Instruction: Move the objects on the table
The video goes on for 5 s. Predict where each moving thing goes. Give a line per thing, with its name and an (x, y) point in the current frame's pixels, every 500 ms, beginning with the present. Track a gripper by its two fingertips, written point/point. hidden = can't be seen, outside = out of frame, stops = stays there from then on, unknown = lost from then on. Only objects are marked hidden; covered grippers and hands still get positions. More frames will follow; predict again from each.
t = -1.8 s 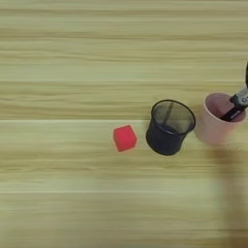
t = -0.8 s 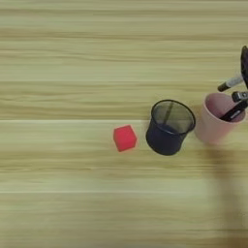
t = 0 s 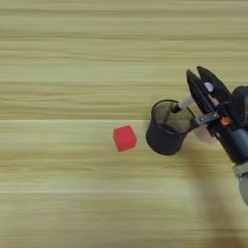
white marker with black cap: (192, 98) (182, 115) (177, 123) (173, 128) (171, 131) stops
black robot gripper: (188, 70)/(198, 67) (176, 89)/(185, 85) (170, 98)/(179, 94) (164, 104)/(176, 99) (157, 106)/(182, 97) (151, 104)/(188, 90) (158, 94)/(203, 78) (191, 79)/(240, 70) (215, 87)/(246, 82) (216, 106)/(246, 103) (207, 123)/(246, 122)

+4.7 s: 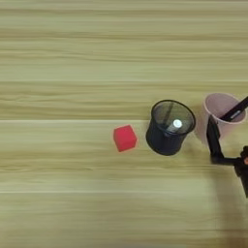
black pen: (231, 114) (231, 114) (231, 114) (231, 114) (231, 114) (230, 112) (225, 108) (220, 109) (225, 118) (227, 123) (228, 124)
pink cup: (220, 118) (220, 118) (220, 118) (220, 118) (220, 118) (221, 117) (224, 118) (225, 121) (226, 129) (227, 133) (227, 134)
black robot gripper: (211, 115)/(246, 113) (204, 129)/(246, 127) (200, 129)/(243, 128) (196, 129)/(238, 128) (194, 127)/(234, 126) (193, 123)/(230, 122) (198, 123)/(228, 122) (198, 125)/(228, 124) (198, 133)/(230, 132) (200, 139)/(233, 138) (196, 146)/(235, 144)

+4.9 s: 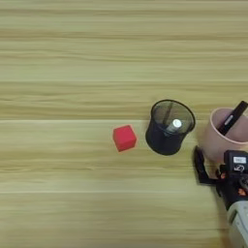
black robot gripper: (196, 146)/(234, 145) (195, 145)/(237, 144) (196, 149)/(239, 148) (202, 155)/(245, 156) (211, 162)/(246, 163) (231, 161)/(246, 162) outside outside outside outside outside

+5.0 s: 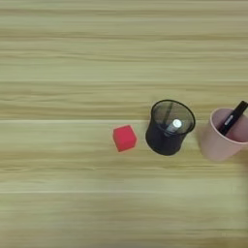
white marker with black cap: (170, 131) (170, 131) (170, 131) (170, 131) (170, 131) (170, 131) (170, 131) (170, 131) (170, 131) (167, 130) (166, 129)
black pen: (228, 124) (228, 124) (228, 124) (228, 124) (229, 124) (229, 124) (229, 124) (224, 124) (224, 125) (217, 131) (213, 133)
pink cup: (227, 134) (227, 134) (227, 134) (227, 134) (227, 134) (227, 134) (227, 134) (227, 134) (231, 138) (214, 143) (206, 147)
black robot gripper: outside (222, 94)/(246, 93) (218, 93)/(246, 91) (216, 91)/(246, 88) (215, 91)/(246, 88) (214, 91)/(246, 90) (216, 90)/(246, 95) (215, 92)/(233, 97) (218, 95)/(225, 97) (218, 98)/(224, 100) (220, 95)/(225, 97)

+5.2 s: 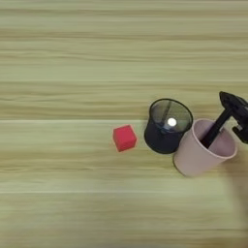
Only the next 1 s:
black pen: (213, 133) (214, 129) (220, 121)
black robot gripper: (220, 92)/(226, 94) (223, 85)/(229, 87) (228, 78)/(234, 80)

